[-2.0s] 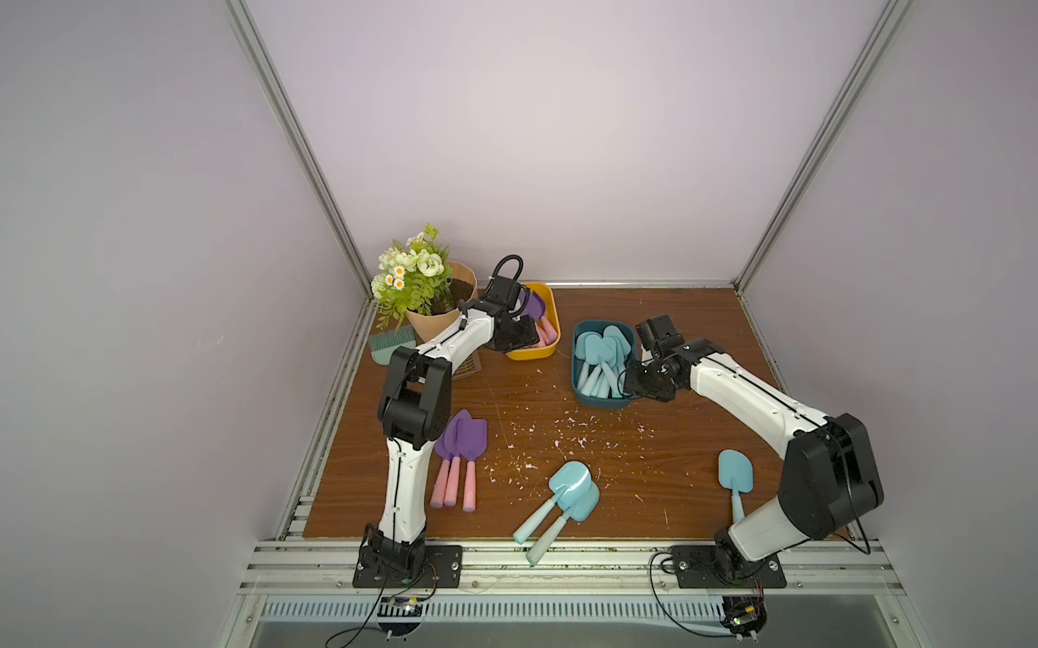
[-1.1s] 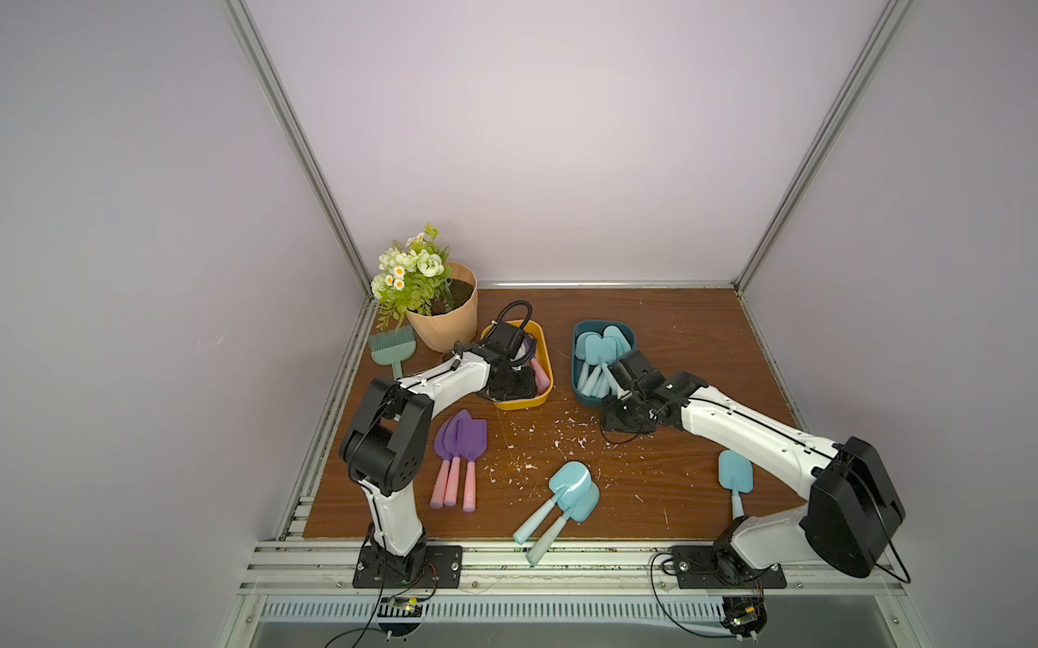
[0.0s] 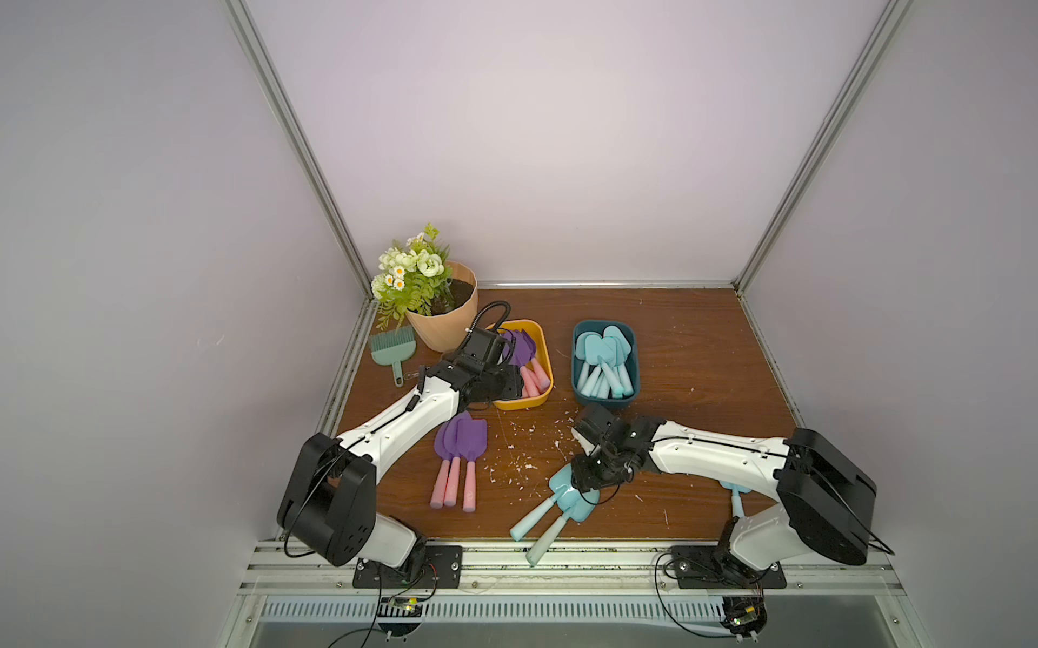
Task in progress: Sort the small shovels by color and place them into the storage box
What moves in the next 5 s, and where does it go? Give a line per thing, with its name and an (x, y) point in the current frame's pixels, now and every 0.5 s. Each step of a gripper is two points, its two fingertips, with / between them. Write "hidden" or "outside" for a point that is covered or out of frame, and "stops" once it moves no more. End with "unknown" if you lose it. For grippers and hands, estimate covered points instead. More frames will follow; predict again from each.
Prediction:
light blue shovel: (551, 497) (561, 507) (581, 454) (584, 450) (584, 446) (582, 421) (581, 397) (591, 370) (595, 361) stops
light blue shovel: (566, 518) (586, 517) stops
robot's left gripper: (504, 387)/(525, 384) (503, 386)/(523, 382) (502, 386)/(522, 382) (501, 386)/(521, 381) (502, 387)/(522, 382) (502, 387)/(523, 382) (501, 386)/(522, 382) (496, 392)/(517, 387) (484, 412)/(506, 407) (469, 458)/(492, 454) (471, 477)/(491, 473)
robot's right gripper: (572, 486)/(591, 482) (568, 471)/(571, 471) (582, 421)/(586, 420) (592, 419)/(611, 415) (579, 470)/(600, 464) (578, 469)/(585, 466) (580, 416)/(588, 415) (597, 360)/(604, 360) (586, 366)/(599, 367) (589, 357)/(606, 358) (592, 355)/(609, 356)

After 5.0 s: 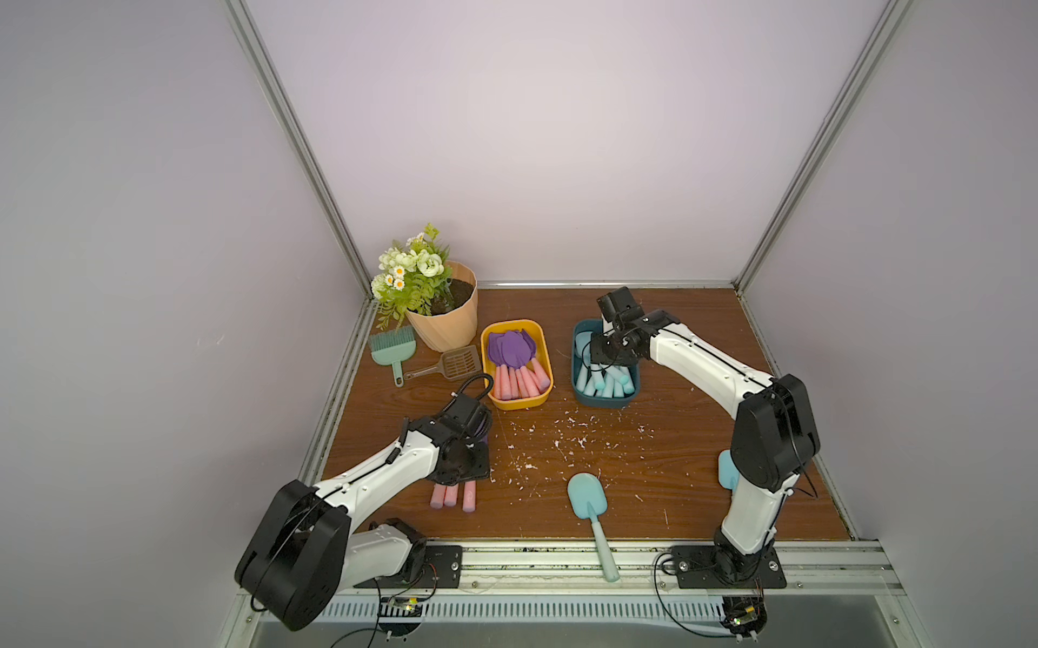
light blue shovel: (592, 518) (592, 518) (592, 518) (592, 518) (592, 518) (592, 518) (592, 518) (592, 518) (579, 492) (571, 373) (586, 346)
purple square shovel with pink handle: (470, 458) (485, 457) (509, 442) (516, 377) (519, 360) stops
robot's left gripper: (470, 476)/(491, 473) (484, 473)/(492, 472) (507, 458)/(514, 458) (522, 374)/(529, 373) (518, 372)/(525, 371) (519, 369)/(529, 368) (510, 370)/(529, 367) (507, 372)/(527, 368) (501, 372)/(522, 368) (481, 402)/(504, 398) (472, 434)/(495, 430)
robot's right gripper: (592, 354)/(609, 356) (595, 359)/(613, 360) (596, 358)/(614, 359) (601, 354)/(619, 356) (609, 368)/(627, 370) (604, 398)/(623, 398) (584, 502)/(602, 493) (593, 547)/(611, 537) (591, 527)/(598, 523) (571, 378)/(578, 377) (584, 361)/(591, 361)

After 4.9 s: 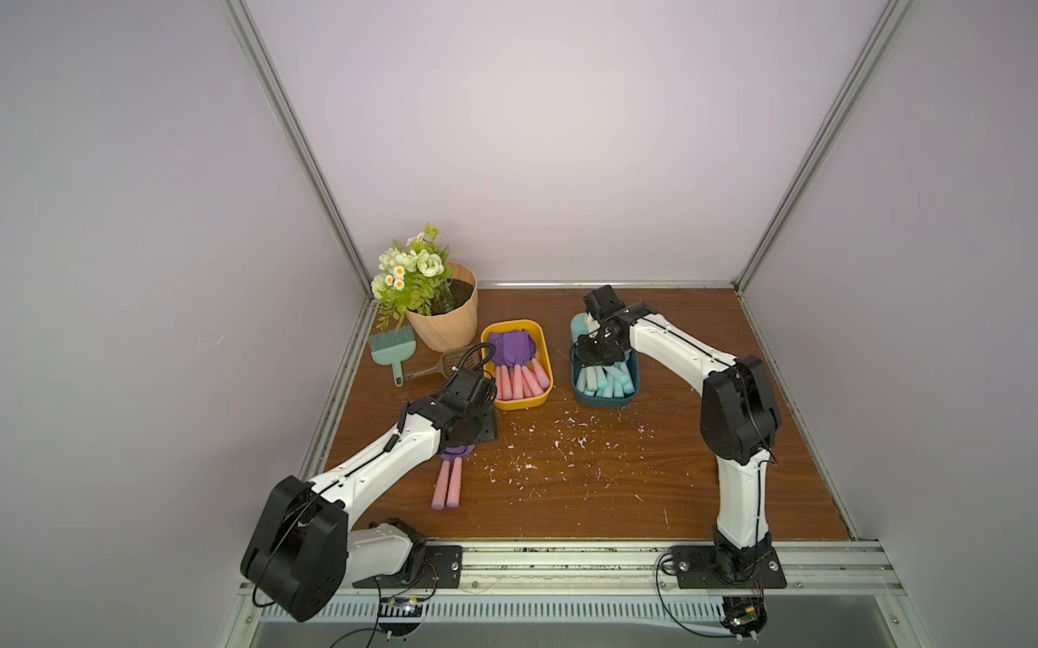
purple pointed shovel with pink handle: (457, 452) (457, 452) (457, 452) (465, 453) (477, 438) (489, 402) (500, 367) stops
robot's left gripper: (473, 433)/(496, 428) (465, 452)/(488, 448) (456, 473)/(479, 468) (467, 485)/(475, 483) (480, 446)/(489, 445) (501, 380)/(509, 379) (502, 376)/(511, 375) (498, 374)/(515, 372) (505, 376)/(523, 373) stops
robot's right gripper: (584, 360)/(590, 360) (581, 356)/(596, 357) (585, 355)/(600, 358) (585, 357)/(601, 359) (584, 348)/(599, 350) (585, 349)/(600, 351) (599, 363)/(616, 365) (679, 419)/(698, 432) (724, 450)/(738, 470) (717, 463)/(726, 481) (683, 418)/(689, 434)

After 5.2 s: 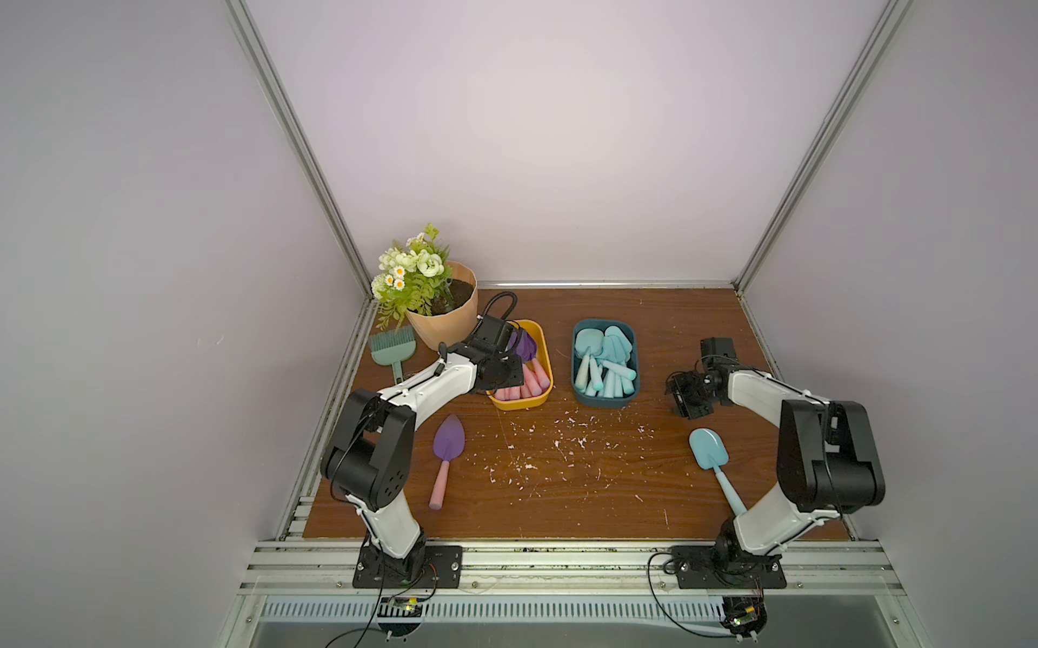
light blue shovel: (717, 467) (717, 467) (717, 467) (699, 460) (694, 450) (691, 436) (658, 377) (615, 332) (600, 353) stops
robot's left gripper: (506, 379)/(524, 376) (504, 381)/(522, 378) (506, 387)/(524, 384) (504, 390)/(522, 388) (504, 390)/(523, 388) (501, 389)/(520, 387) (481, 392)/(500, 387) (464, 424)/(484, 417) (458, 426)/(479, 418) (445, 455)/(469, 446) (437, 485)/(467, 474)
robot's right gripper: (667, 392)/(672, 407) (691, 378)/(700, 394) (722, 463)/(731, 480) (702, 454)/(711, 471) (680, 445)/(688, 461) (660, 446)/(666, 456) (664, 374)/(671, 379) (599, 360)/(606, 360) (601, 370)/(608, 370) (597, 356)/(617, 357) (599, 355)/(619, 357)

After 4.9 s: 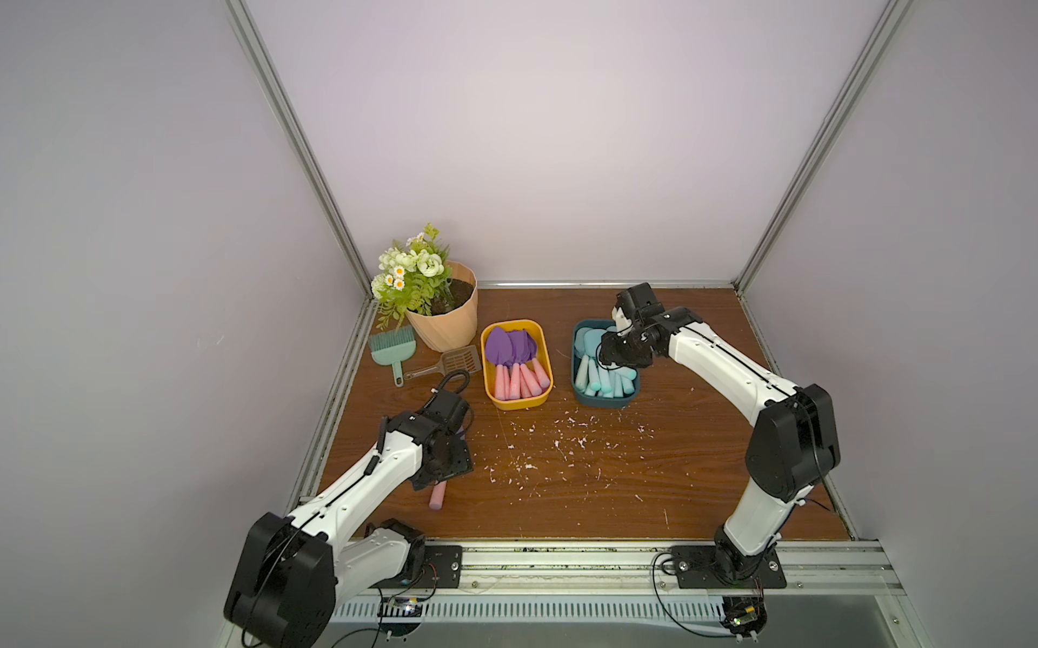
purple pointed shovel with pink handle: (446, 457) (456, 450) (494, 376) (506, 357) stops
robot's left gripper: (434, 480)/(465, 468) (463, 498)/(472, 494) (497, 401)/(507, 399) (505, 386)/(514, 385) (501, 387)/(516, 384) (449, 335)/(487, 327) (389, 374)/(426, 362) (387, 359)/(426, 349) (398, 376)/(436, 368) stops
robot's right gripper: (600, 356)/(620, 359) (602, 351)/(622, 353) (593, 336)/(611, 339) (597, 336)/(615, 338) (604, 342)/(623, 345) (705, 363)/(743, 381) (711, 385)/(751, 400) (684, 382)/(724, 390) (671, 381)/(710, 383) stops

